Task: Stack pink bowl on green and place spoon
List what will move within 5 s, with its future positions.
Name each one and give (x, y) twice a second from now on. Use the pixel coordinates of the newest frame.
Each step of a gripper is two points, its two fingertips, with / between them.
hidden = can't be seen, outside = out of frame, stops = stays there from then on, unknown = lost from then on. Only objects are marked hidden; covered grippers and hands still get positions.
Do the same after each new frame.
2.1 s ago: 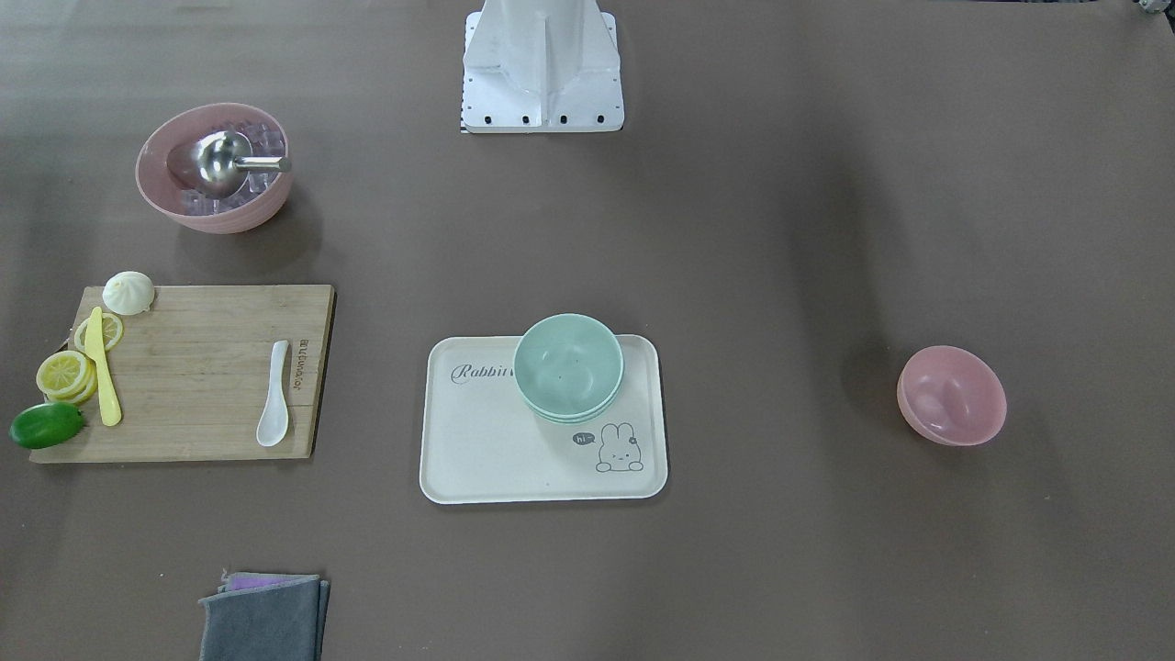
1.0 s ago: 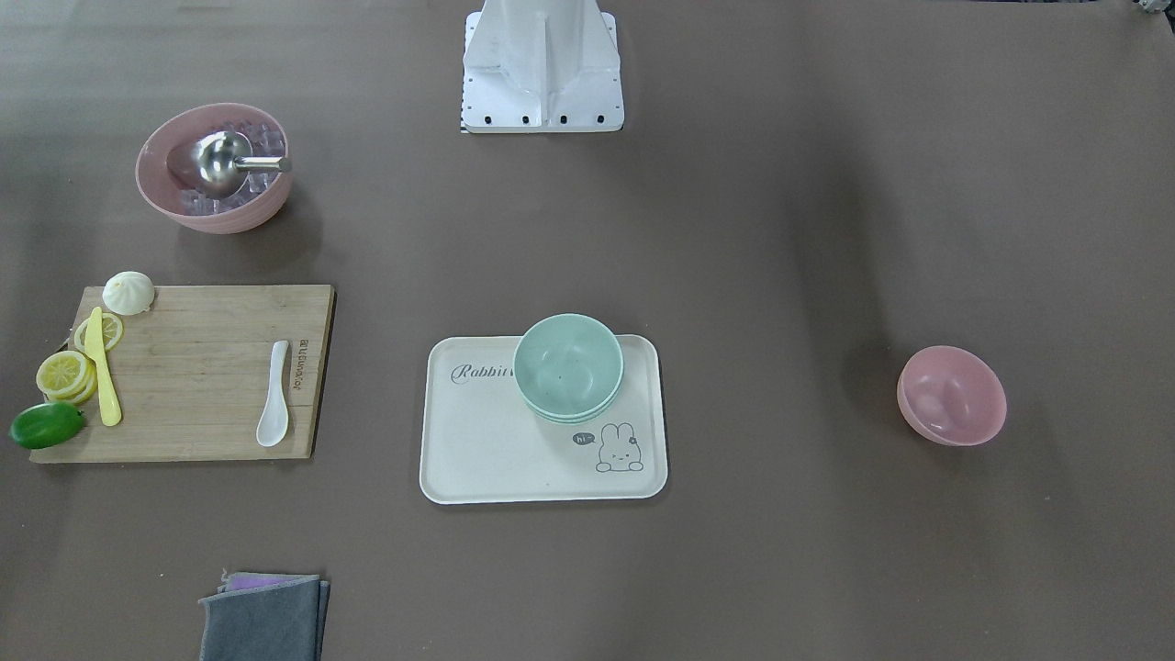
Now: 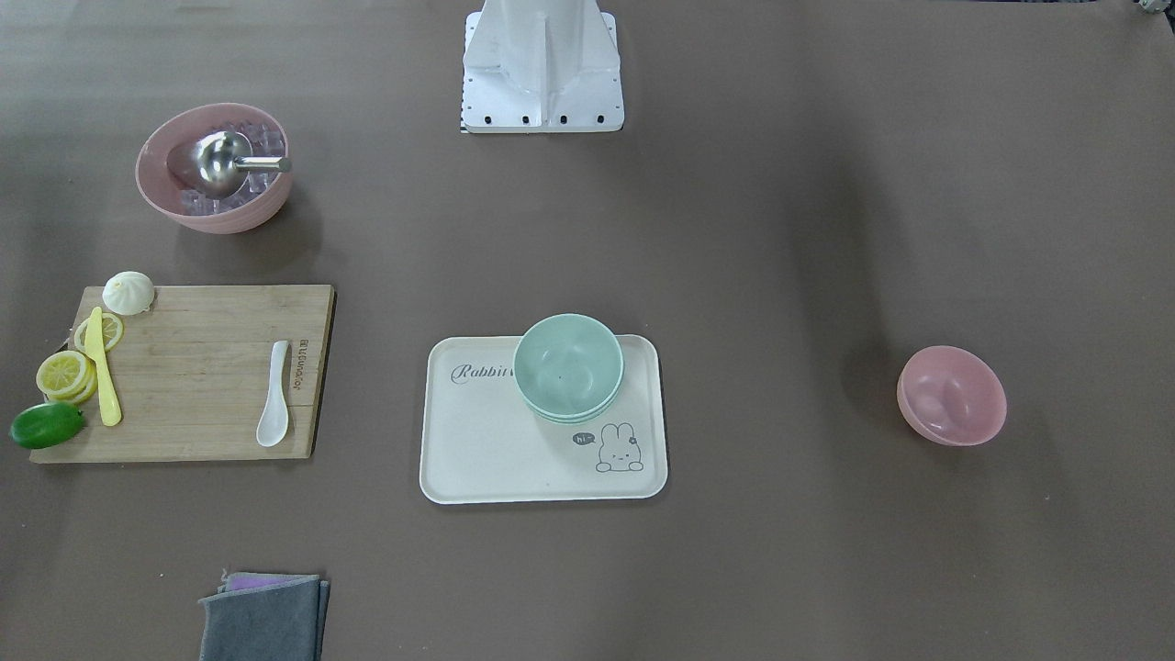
small pink bowl: (951, 397) (951, 397) (951, 397) (951, 397) (951, 397) (951, 397) (948, 393) (943, 388) (939, 383) (938, 377) (940, 370)
robot's left gripper: outside outside outside outside outside outside (1124, 371)/(1063, 365) (1036, 397)/(980, 393) (996, 394)/(972, 392) (977, 384)/(975, 383) (985, 373)/(983, 373)

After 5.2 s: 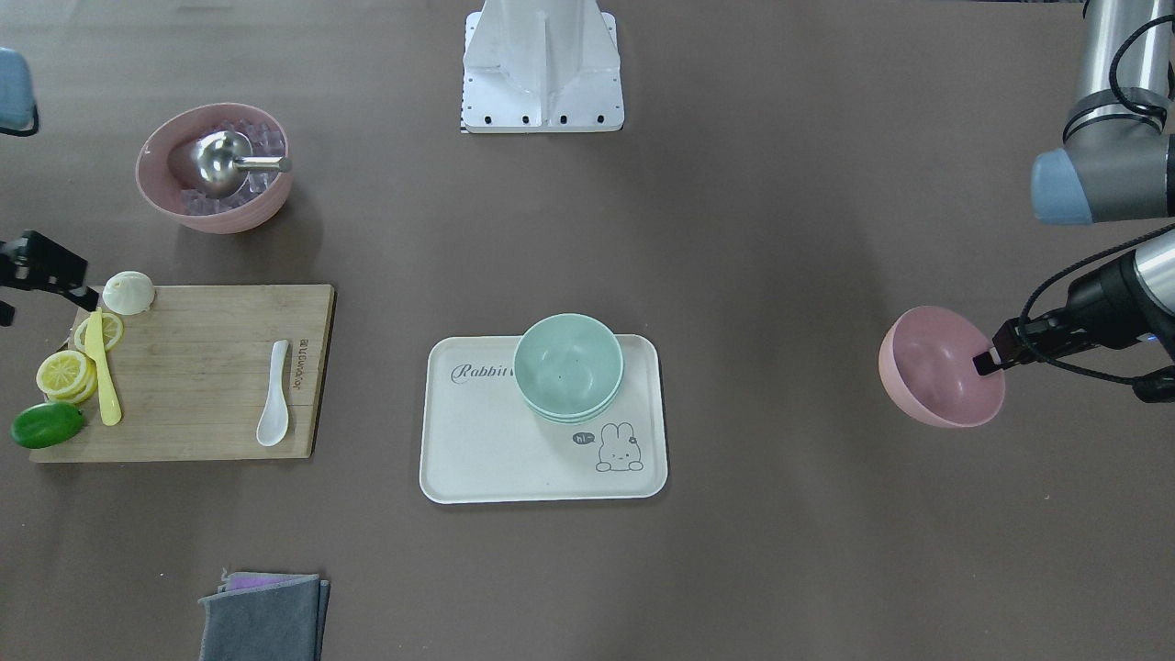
small pink bowl: (942, 367) (935, 372) (871, 372) (765, 367) (713, 365) (699, 364) (681, 358) (663, 351) (627, 342) (590, 332) (578, 326)
white soup spoon: (274, 398) (274, 398) (274, 398) (274, 398) (274, 398) (274, 398) (273, 401) (272, 404) (221, 415) (165, 427) (120, 432)
robot's left gripper: (981, 370)/(978, 369) (978, 372)/(976, 372) (932, 377)/(930, 377) (800, 362)/(797, 362) (747, 360)/(745, 360) (742, 360)/(740, 360) (721, 352)/(718, 352) (708, 347)/(705, 347) (701, 345)/(699, 345) (659, 335)/(656, 335) (594, 316)/(591, 316)
robot's right gripper: (94, 302)/(19, 315) (278, 346)/(206, 352) (301, 365)/(232, 370) (316, 363)/(251, 369) (319, 371)/(264, 377) (317, 381)/(266, 387) (312, 383)/(267, 388) (298, 388)/(275, 390) (280, 398)/(268, 399) (224, 407)/(211, 408) (130, 408)/(117, 409)

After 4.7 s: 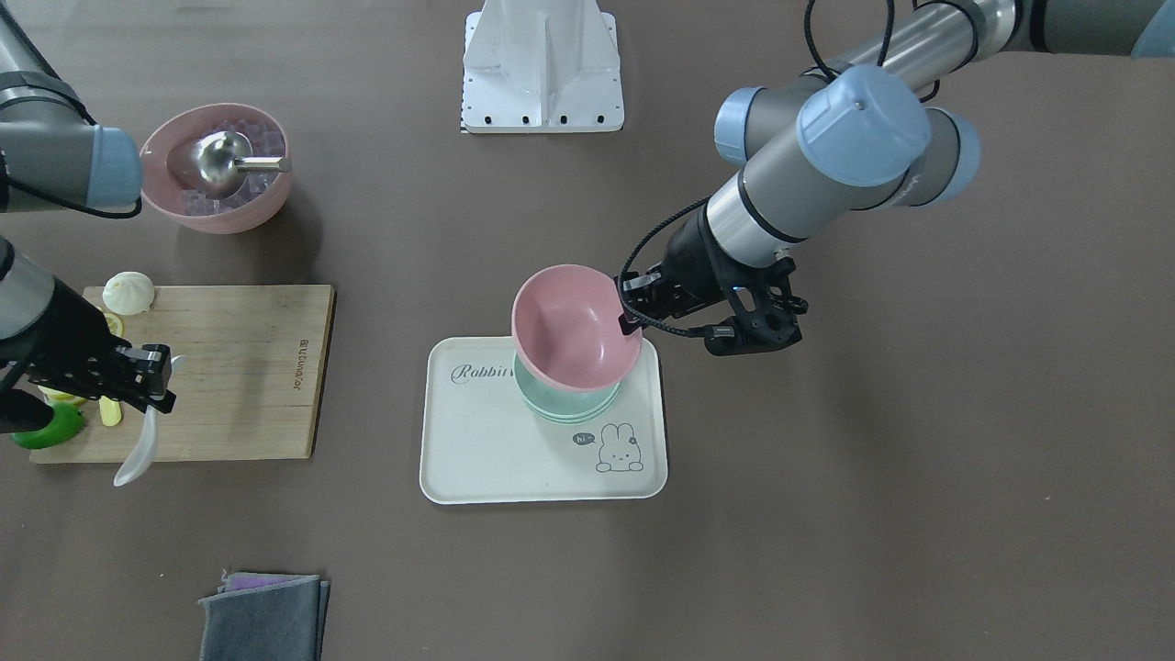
small pink bowl: (576, 329) (579, 325) (582, 321) (578, 334) (575, 347) (572, 352) stops
white soup spoon: (145, 432) (105, 432) (66, 431) (68, 431) (70, 430) (70, 430) (71, 431) (126, 431) (286, 401) (488, 335) (512, 340)
robot's left gripper: (631, 329)/(628, 329) (591, 316)/(588, 316) (630, 330)/(627, 330) (630, 352)/(627, 351) (623, 355)/(620, 355) (614, 351)/(611, 350) (616, 353)/(610, 352) (637, 362)/(589, 354) (715, 393)/(650, 385) (820, 408)/(758, 402) (827, 408)/(765, 402)
robot's right gripper: (185, 409)/(172, 409) (112, 408)/(99, 408) (102, 407)/(89, 408) (104, 405)/(92, 406) (106, 406)/(93, 406) (105, 406)/(92, 407) (107, 407)/(94, 408) (119, 409)/(106, 411) (309, 386)/(296, 389) (520, 313)/(508, 316) (559, 308)/(547, 311)

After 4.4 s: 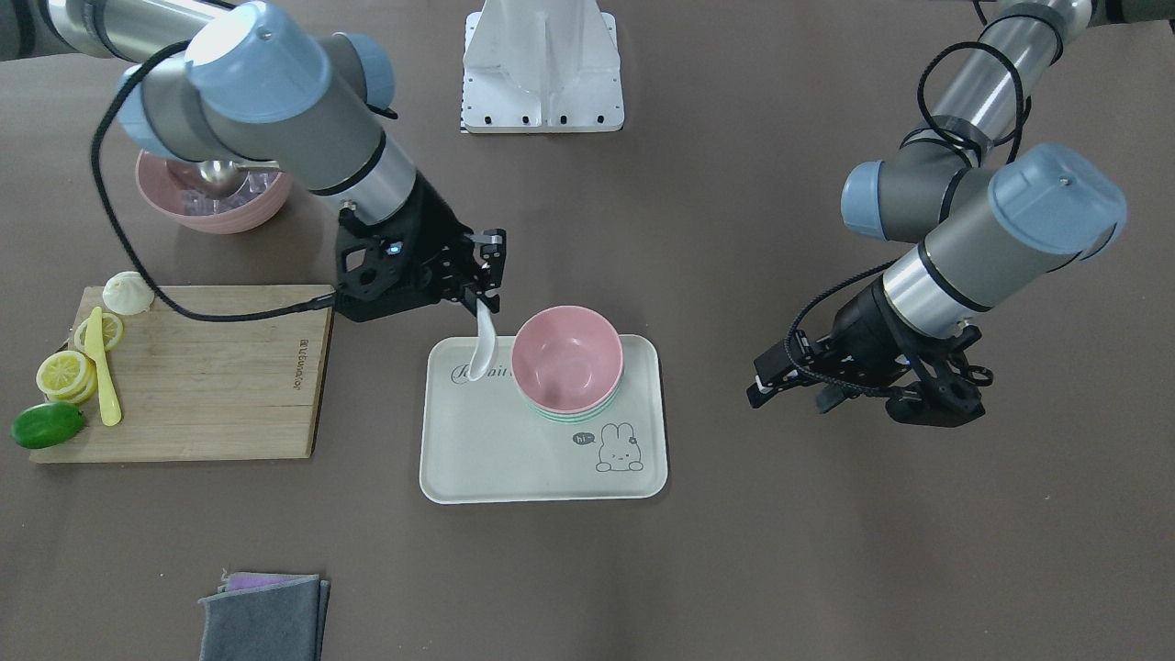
white soup spoon: (483, 334) (507, 339) (531, 344) (555, 348) stops
robot's left gripper: (811, 407)/(749, 401) (827, 408)/(765, 402) (827, 408)/(766, 403) (827, 409)/(765, 403) (831, 411)/(769, 405) (871, 414)/(809, 407) (998, 419)/(940, 420) outside outside outside outside
robot's right gripper: (496, 323)/(484, 326) (554, 305)/(542, 308) (574, 321)/(562, 323) (581, 327)/(525, 336) (495, 373)/(420, 384) (246, 416)/(162, 433) (39, 411)/outside outside outside outside outside

